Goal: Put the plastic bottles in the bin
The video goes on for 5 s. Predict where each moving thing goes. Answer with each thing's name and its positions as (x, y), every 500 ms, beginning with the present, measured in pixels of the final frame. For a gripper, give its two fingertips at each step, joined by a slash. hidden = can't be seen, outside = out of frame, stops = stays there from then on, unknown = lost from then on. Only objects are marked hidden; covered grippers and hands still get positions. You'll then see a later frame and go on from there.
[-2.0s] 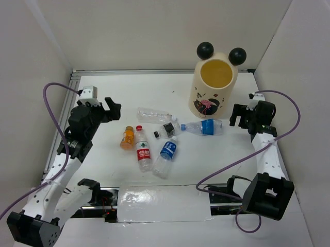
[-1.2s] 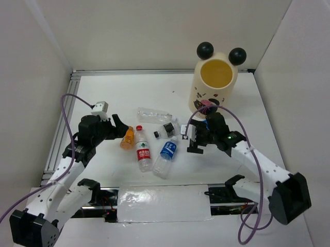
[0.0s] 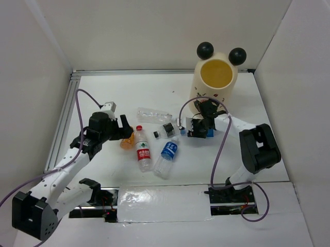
blue-label bottle with blue cap: (202, 131) (203, 123) (207, 81) (213, 75) hidden hidden (212, 86) (212, 86) hidden hidden hidden
small bottle with black cap and label: (168, 130) (167, 130) (167, 130) (167, 130) (167, 130) (167, 130) (167, 130) (168, 127) (180, 94) (209, 76) (210, 75)
robot's left gripper: (118, 131)/(132, 130) (122, 121)/(136, 120) (125, 117)/(139, 116) (126, 116)/(140, 115) (134, 109)/(149, 111) (132, 106)/(145, 110) (116, 126)/(133, 124) (116, 137)/(132, 134) (119, 137)/(135, 134) (121, 138)/(136, 135) (121, 139)/(136, 137)
robot's right gripper: (195, 137)/(194, 129) (195, 127)/(195, 118) (196, 83)/(199, 73) (207, 78)/(209, 68) (207, 83)/(212, 62) (169, 112)/(168, 94) (169, 137)/(166, 122) (170, 135)/(168, 126) (181, 97)/(183, 84) (209, 83)/(216, 72) (211, 84)/(220, 72)

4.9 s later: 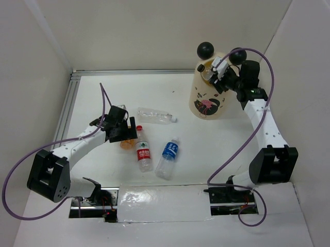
small orange bottle: (127, 138) (127, 138) (131, 133) (164, 88) (203, 76) (220, 66) hidden hidden hidden hidden hidden
robot's left gripper: (121, 140)/(136, 137) (121, 141)/(136, 138) (121, 142)/(133, 141) (157, 95)/(169, 97) (200, 77)/(211, 83) (214, 65)/(227, 71) (212, 67)/(228, 74) (193, 69)/(213, 77) (126, 130)/(144, 128) (124, 147)/(141, 143) (123, 149)/(139, 145)
robot's right gripper: (211, 83)/(218, 73) (211, 83)/(223, 67) (211, 82)/(224, 64) (225, 87)/(225, 87) (232, 97)/(232, 97) (234, 103)/(234, 103) (233, 108)/(233, 108) (212, 128)/(224, 114) (179, 144)/(184, 136) (164, 150)/(176, 145) (160, 151)/(169, 146)

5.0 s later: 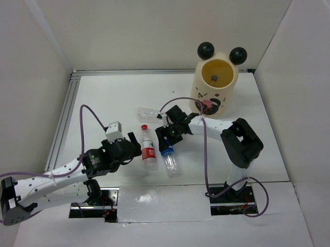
blue-label bottle with white cap: (168, 155) (186, 96) (209, 68) hidden hidden hidden hidden hidden hidden hidden hidden
red-label bottle with red cap: (148, 148) (148, 148) (148, 148) (148, 148) (148, 148) (149, 146) (182, 97) (213, 63) (217, 62) hidden (209, 84)
robot's left gripper: (123, 149)/(139, 145) (132, 150)/(148, 147) (135, 149)/(152, 146) (136, 150)/(153, 148) (138, 137)/(154, 133) (145, 143)/(149, 143) (184, 91)/(192, 93) (212, 53)/(222, 55) (207, 55)/(225, 58) (207, 58)/(226, 64) (119, 110)/(137, 106)
robot's right gripper: (160, 150)/(170, 145) (178, 89)/(184, 78) (209, 61)/(220, 47) (212, 67)/(224, 50) (214, 73)/(228, 53) (215, 86)/(226, 71) (212, 122)/(219, 111) (213, 137)/(213, 136) (210, 143)/(217, 131) (209, 143)/(215, 132) (177, 137)/(177, 120)

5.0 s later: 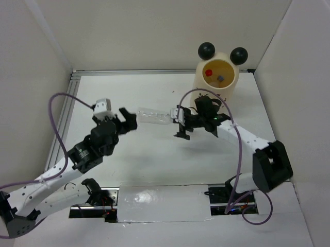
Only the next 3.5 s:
clear unlabelled bottle: (156, 116) (156, 116) (156, 116) (156, 116) (190, 64) (212, 63) hidden (213, 83)
robot's left gripper: (118, 117)/(135, 113) (110, 154)/(125, 147) (109, 155)/(124, 148) (109, 154)/(124, 147) (120, 150)/(136, 145) (125, 148)/(141, 144) (127, 148)/(143, 144) (137, 138)/(153, 138)
robot's right gripper: (174, 135)/(175, 117) (143, 113)/(145, 97) (143, 123)/(144, 109) (144, 125)/(143, 116) (174, 65)/(177, 49) (201, 67)/(204, 54) (208, 78)/(213, 60) (215, 81)/(230, 71)

